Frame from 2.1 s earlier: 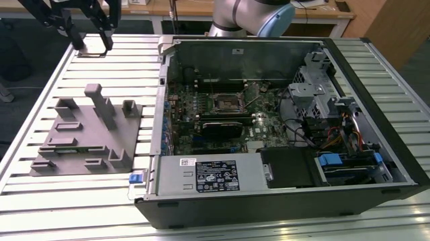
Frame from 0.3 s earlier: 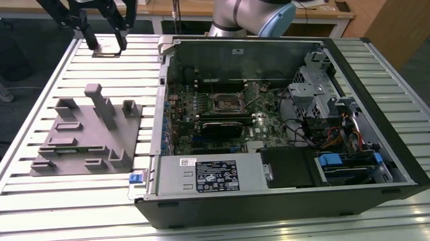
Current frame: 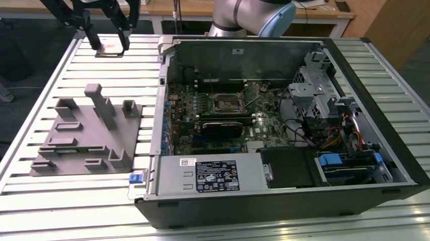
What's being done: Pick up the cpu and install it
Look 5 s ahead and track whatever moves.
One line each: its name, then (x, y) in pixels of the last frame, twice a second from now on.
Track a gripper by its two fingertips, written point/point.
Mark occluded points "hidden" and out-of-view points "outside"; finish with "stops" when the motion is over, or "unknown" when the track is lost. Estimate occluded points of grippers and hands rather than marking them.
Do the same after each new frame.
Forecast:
silver square CPU: (111, 48) (116, 48) (121, 48) (127, 48) (133, 47) (140, 46) (149, 46) (163, 45) (175, 44) (186, 44) (198, 43)
gripper: (130, 60)/(105, 60) (134, 60)/(110, 60) (140, 60)/(116, 60) (145, 60)/(121, 59) (150, 59)/(126, 59) (156, 59)/(132, 59) (164, 58)/(141, 58) (176, 56)/(153, 56) (188, 56)/(165, 56) (200, 56)/(177, 55) (211, 54)/(189, 54)

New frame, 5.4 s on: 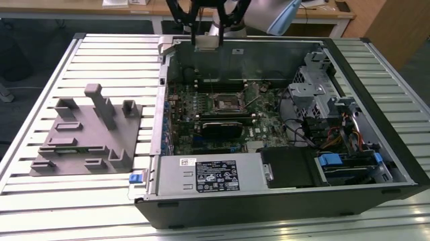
silver square CPU: (207, 43) (216, 42) (226, 42) (232, 42) (237, 42) (237, 43) (237, 43) stops
gripper: (218, 53)/(196, 53) (227, 51)/(205, 51) (236, 51)/(215, 50) (244, 50)/(223, 50) (245, 51)/(224, 51) (245, 51)/(224, 51) (246, 52)/(225, 50) (246, 53)/(225, 50) (246, 54)/(226, 50) stops

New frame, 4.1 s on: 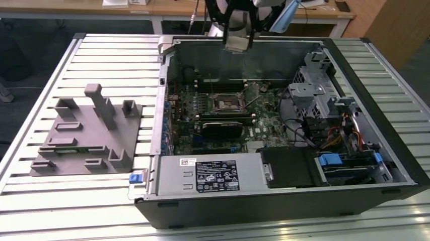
silver square CPU: (237, 44) (237, 45) (237, 47) (237, 48) (237, 49) (237, 49) (237, 50) (237, 51) (237, 51) (236, 53) (236, 55)
gripper: (246, 54)/(226, 50) (247, 56)/(227, 51) (247, 57)/(227, 51) (246, 59)/(228, 52) (246, 61)/(229, 53) (246, 63)/(230, 54) (246, 64)/(231, 54) (245, 64)/(231, 54) (245, 64)/(230, 54) (244, 66)/(231, 55) (243, 68)/(232, 57)

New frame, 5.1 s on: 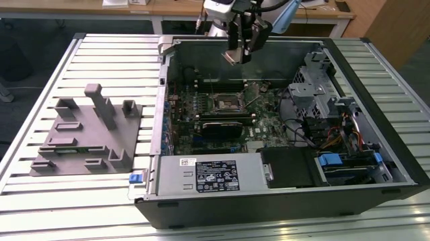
silver square CPU: (236, 56) (235, 57) (235, 59) (235, 60) (235, 62) (234, 64) (234, 66) (234, 69) (234, 71) (233, 74) (233, 76)
gripper: (243, 69)/(232, 57) (242, 72)/(233, 60) (241, 74)/(234, 62) (240, 76)/(234, 64) (239, 76)/(234, 64) (239, 77)/(234, 65) (238, 80)/(234, 67) (237, 82)/(234, 69) (237, 85)/(233, 72) (236, 87)/(233, 75) (236, 90)/(233, 77)

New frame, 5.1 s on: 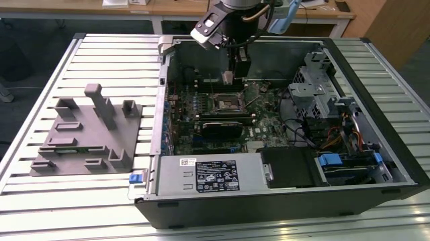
silver square CPU: (232, 77) (232, 78) (232, 79) (232, 80) (232, 80) (232, 80) (231, 81) (231, 83) stops

